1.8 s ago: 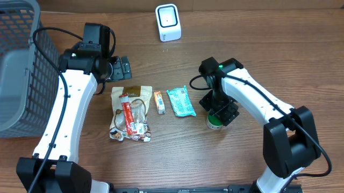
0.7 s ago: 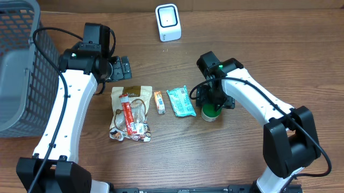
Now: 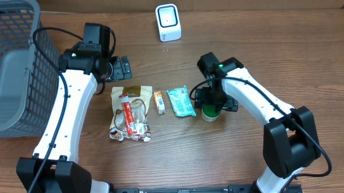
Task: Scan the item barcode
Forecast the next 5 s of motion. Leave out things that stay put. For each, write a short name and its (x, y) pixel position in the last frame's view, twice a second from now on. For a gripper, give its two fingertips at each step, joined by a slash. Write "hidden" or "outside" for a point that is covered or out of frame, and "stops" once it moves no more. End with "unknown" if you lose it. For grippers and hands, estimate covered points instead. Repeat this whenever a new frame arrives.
green-lidded jar: (211, 112) (211, 112) (211, 111) (211, 109) (207, 76) hidden hidden (162, 7) (162, 8) (167, 4) hidden
robot's right gripper: (201, 108)/(226, 110) (201, 112)/(222, 112) (202, 112)/(221, 112) (203, 109)/(219, 108) (199, 73)/(217, 72) (193, 44)/(212, 42) (171, 12)/(189, 10) (158, 9)/(173, 6) (156, 9)/(170, 6) (159, 5)/(174, 4) outside

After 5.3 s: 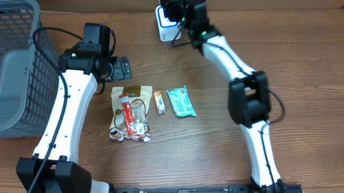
green-lidded jar: hidden hidden (280, 73) (277, 82) (274, 90) (271, 94) stops
robot's right gripper: (167, 1)/(180, 1) (247, 21)/(263, 30) (271, 69)/(286, 79) (270, 83)/(284, 92) (266, 89)/(280, 97) (270, 76)/(289, 89) (242, 61)/(260, 68) (197, 94)/(208, 95) (187, 107)/(198, 112) (178, 112)/(188, 120) (188, 111)/(195, 118)

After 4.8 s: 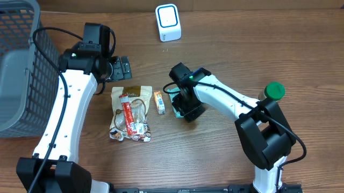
teal wipes packet: (182, 102) (192, 95) (196, 92) (197, 92) (195, 92) (195, 92) (195, 92) (193, 86) (191, 81) (189, 59) (188, 43)
robot's right gripper: (180, 112)/(188, 120) (200, 104)/(208, 110) (208, 88)/(222, 95) (200, 90)/(214, 96) (200, 93)/(211, 99) (200, 93)/(211, 99) (200, 93)/(208, 97) (204, 91)/(205, 91) (201, 83)/(201, 83) (197, 69)/(198, 70) (200, 6)/(201, 5)

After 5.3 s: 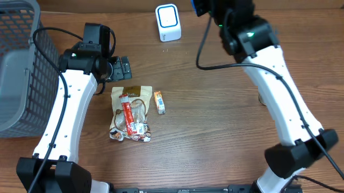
teal wipes packet: hidden hidden hidden hidden (170, 13) (185, 24) (223, 48) (244, 69) (242, 83) (240, 95) (240, 95)
robot's right gripper: outside outside outside (176, 11)/(176, 11) (173, 17)/(173, 16) (177, 11)/(177, 10) (238, 24)/(239, 23) (254, 81)/(255, 81) (246, 90)/(251, 92) (243, 95)/(247, 96) (238, 81)/(238, 81)

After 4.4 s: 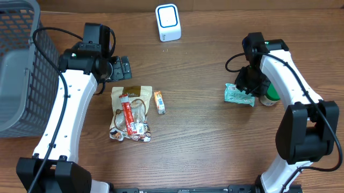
teal wipes packet: (240, 95) (240, 95) (241, 95) (242, 98) (244, 103) (248, 103) (252, 103) (254, 101) stops
robot's right gripper: (243, 92)/(251, 95) (236, 89)/(236, 89) (248, 71)/(248, 71) (251, 92)/(251, 92) (248, 107)/(248, 107) (235, 90)/(235, 90) (241, 103)/(241, 103) (242, 103)/(242, 103) (188, 88)/(196, 88) (157, 94)/(171, 92) (155, 101)/(168, 99)

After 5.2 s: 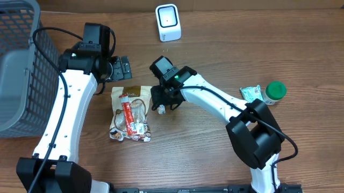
small orange pack: (160, 102) (160, 102) (160, 102) (160, 102) (160, 102) hidden hidden (184, 98) (182, 100) stops
robot's right gripper: (154, 103)/(167, 100) (153, 104)/(164, 102) (153, 104)/(164, 102) (154, 104)/(164, 102) (156, 105)/(162, 103) (179, 101)/(185, 100) (186, 99)/(191, 97) (181, 101)/(189, 99) (182, 95)/(190, 94) (189, 92)/(195, 92) (183, 99)/(189, 98)

